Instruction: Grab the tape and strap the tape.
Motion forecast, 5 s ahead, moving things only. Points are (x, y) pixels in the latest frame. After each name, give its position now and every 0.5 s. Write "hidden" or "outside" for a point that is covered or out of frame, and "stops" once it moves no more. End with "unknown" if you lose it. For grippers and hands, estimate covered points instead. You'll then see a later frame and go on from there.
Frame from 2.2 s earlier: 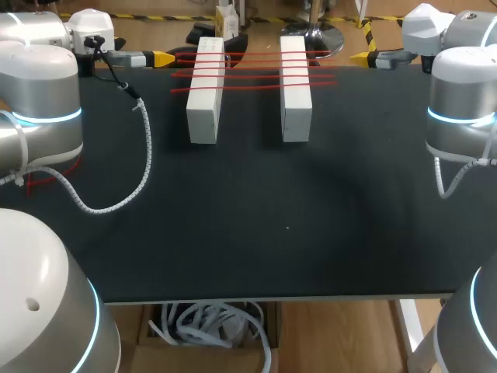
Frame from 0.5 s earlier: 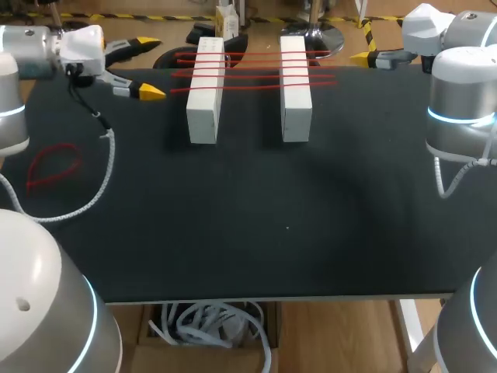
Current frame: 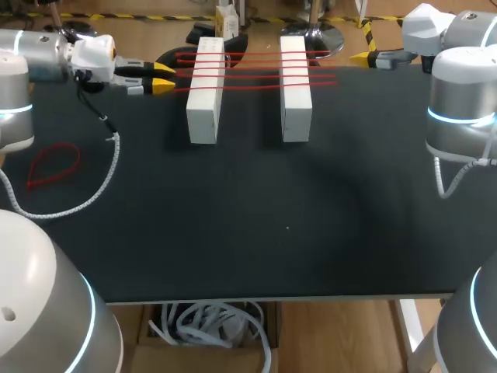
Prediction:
red zip tie: (253, 88) (253, 88) (253, 88) (253, 88) (253, 88) (253, 88) (253, 88) (253, 88) (253, 88) (254, 85) (254, 77)
robot's left gripper: (169, 78) (171, 84) (169, 83) (167, 87) (169, 90) (169, 92) (169, 91) (169, 91) (170, 92) (171, 86) (173, 76)

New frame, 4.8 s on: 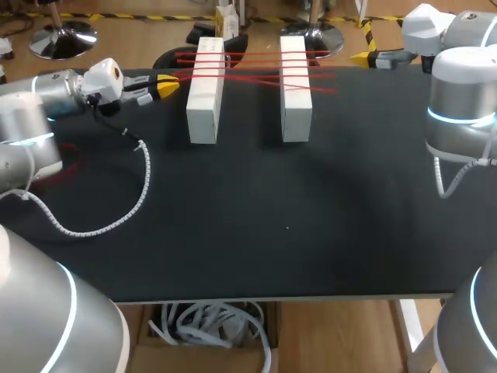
red zip tie: (255, 81) (253, 71) (255, 69) (256, 63) (262, 47) (268, 31) (273, 18) (273, 15) stops
robot's left gripper: (173, 83) (172, 68) (172, 62) (172, 61) (179, 54) (185, 38) (186, 23) (185, 11) (188, 14) stops

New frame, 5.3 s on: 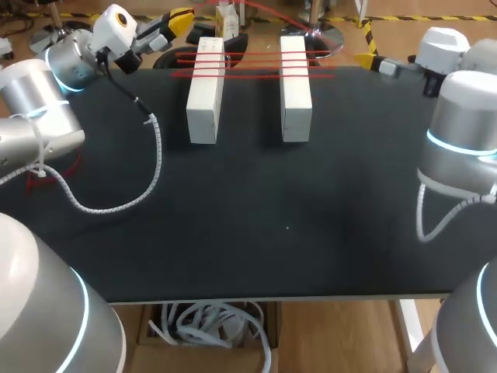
robot's right gripper: (384, 59) (371, 71) (356, 68) (344, 66) (334, 69) (339, 57) (342, 51) (346, 47) (347, 43) (343, 43) (344, 41)

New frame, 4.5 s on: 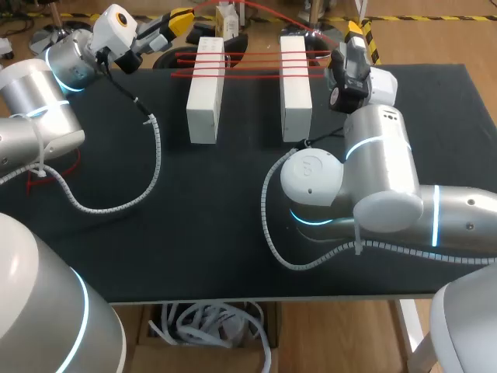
red zip tie: (273, 12) (274, 12) (277, 11) (279, 12) (280, 12) (281, 12) (282, 7) stops
robot's left gripper: (188, 15) (188, 15) (188, 15) (188, 15) (188, 15) (188, 18) (186, 12) (196, 8) (198, 4) stops

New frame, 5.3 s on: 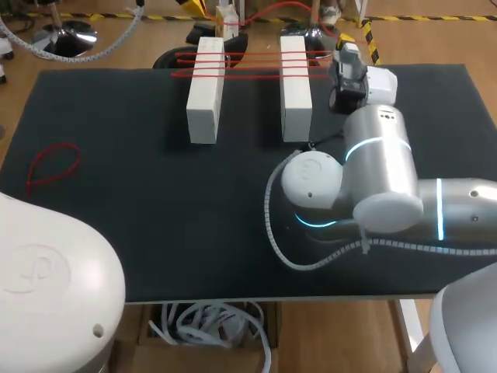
red zip tie: (283, 4) (284, 16) (285, 28) (286, 40) (282, 45) (276, 53) (273, 54) (272, 54) (274, 53) (271, 51) (273, 42)
robot's right gripper: (343, 43) (353, 36) (354, 30) (352, 13) (339, 16) (322, 7) (320, 5) (316, 11) (314, 11) (297, 18) outside

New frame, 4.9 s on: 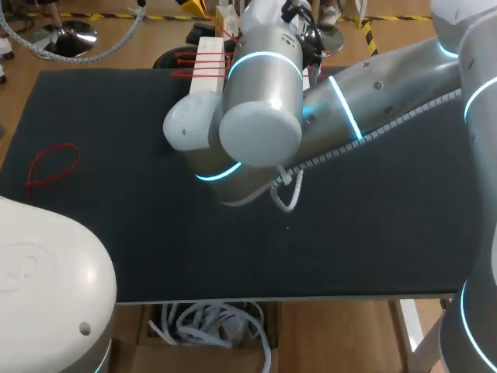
red zip tie: (273, 42) (273, 41) (274, 30) (272, 23) (270, 22) (267, 19) (265, 19) (262, 18) stops
robot's right gripper: (294, 2) outside outside outside outside outside outside outside outside stops

